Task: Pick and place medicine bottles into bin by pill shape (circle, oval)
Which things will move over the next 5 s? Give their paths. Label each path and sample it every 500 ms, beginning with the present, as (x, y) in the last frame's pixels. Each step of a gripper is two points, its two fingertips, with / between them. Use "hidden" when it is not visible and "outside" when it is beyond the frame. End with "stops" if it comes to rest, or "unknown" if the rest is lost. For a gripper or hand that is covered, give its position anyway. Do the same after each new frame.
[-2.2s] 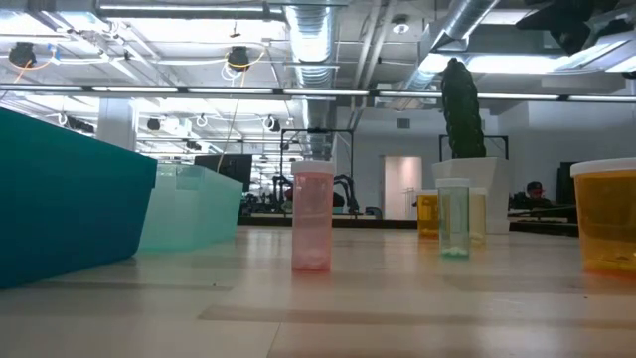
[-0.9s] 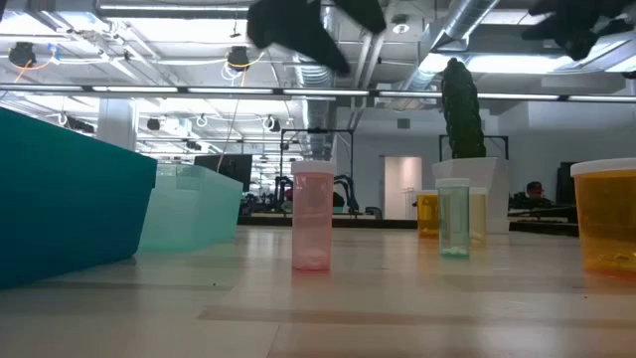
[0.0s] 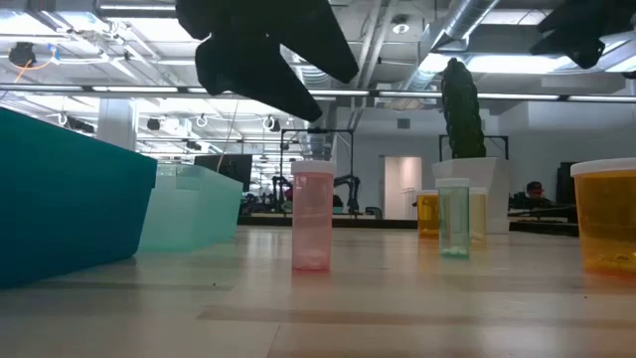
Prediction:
pink medicine bottle: (312, 216) (312, 216) (312, 216) (312, 216) (314, 217) (327, 195) (293, 90) (253, 102) (214, 150) (175, 197) hidden
robot's left gripper: (319, 120)/(351, 85) (326, 146)/(356, 121) (319, 170)/(346, 153) (311, 180)/(329, 170) (312, 181)/(323, 174) (321, 168)/(334, 159) (301, 55)/(315, 36) (181, 60)/(192, 54) (162, 144)/(175, 142) (177, 172)/(190, 173) (180, 190)/(194, 190)

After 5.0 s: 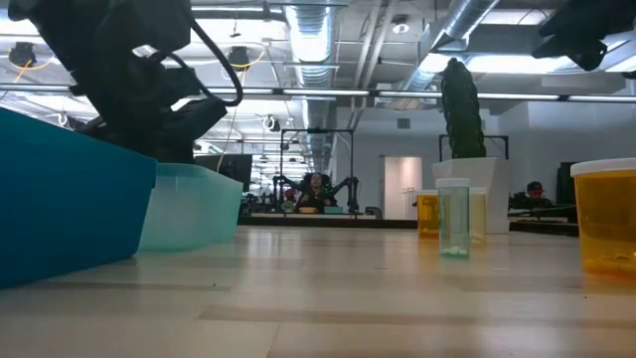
robot's left gripper: (180, 190)/(194, 190) (180, 192)/(196, 192) (173, 195)/(199, 194) (188, 175)/(214, 174) (184, 171)/(211, 172) (185, 169)/(211, 170) (246, 95)/(272, 88) (378, 55)/(408, 30) (469, 107)/(512, 88) (449, 158)/(494, 154) (433, 174)/(479, 171)

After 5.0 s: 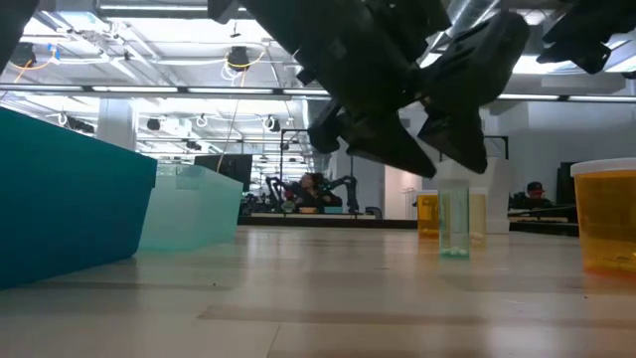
green medicine bottle: (454, 218) (455, 218) (459, 216) (461, 188) (412, 89) (315, 33) (209, 57) (121, 109) (114, 137) (107, 164) (119, 175)
robot's left gripper: (433, 174)/(479, 171) (438, 184)/(480, 183) (451, 192)/(477, 191) (455, 172)/(479, 167) (407, 68)/(426, 58) (321, 16)/(335, 4) (198, 15)/(211, 7) (118, 94)/(133, 90) (107, 125)/(121, 119) (115, 140)/(127, 133) (124, 138)/(133, 132)

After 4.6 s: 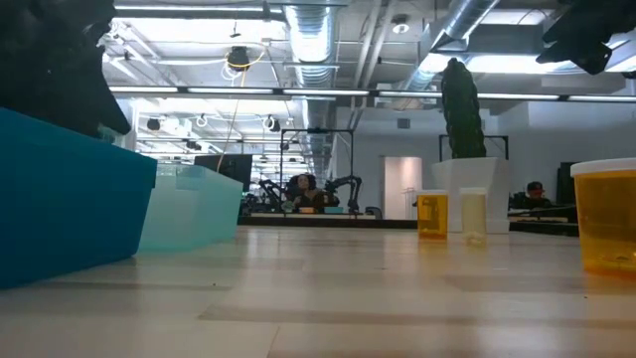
green medicine bottle: (105, 170) (122, 176) (138, 182) hidden hidden hidden hidden hidden hidden hidden hidden
robot's left gripper: (117, 140)/(128, 132) (127, 138)/(136, 133) (146, 135)/(155, 133) (146, 164)/(155, 164) (142, 178)/(152, 179) (134, 188)/(144, 189) (136, 190)/(147, 191) (124, 196)/(144, 198) (129, 186)/(152, 188) (117, 165)/(142, 170) (171, 99)/(199, 89)

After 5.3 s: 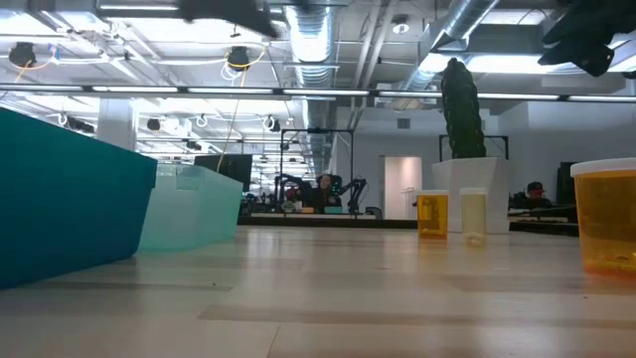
pale yellow medicine bottle: (474, 216) (474, 216) (474, 216) (474, 216) (474, 216) (474, 216) (474, 216) (442, 170) (411, 124) (279, 61) (143, 62)
robot's left gripper: (280, 39)/(309, 17) (379, 46)/(406, 24) (462, 83)/(496, 62) (473, 133)/(509, 127) (468, 172)/(505, 172) (466, 202)/(502, 206) (471, 201)/(495, 203) (475, 196)/(491, 196) (430, 116)/(445, 110) (288, 51)/(299, 46) (138, 37)/(149, 32)

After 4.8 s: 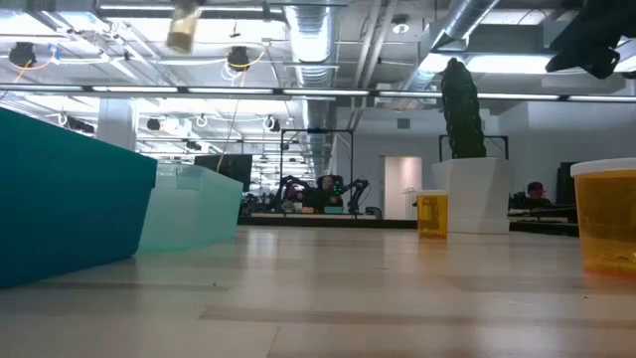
pale yellow medicine bottle: (185, 21) (79, 124) hidden hidden hidden hidden hidden hidden hidden hidden hidden
robot's left gripper: (192, 13)/(203, 8) (88, 102)/(100, 99) (89, 170)/(101, 167) (87, 189)/(98, 190) (83, 191)/(94, 194) (66, 201)/(77, 204) (63, 203)/(77, 207) (57, 203)/(76, 207) (53, 192)/(74, 198) (57, 173)/(78, 179) (68, 129)/(90, 132)

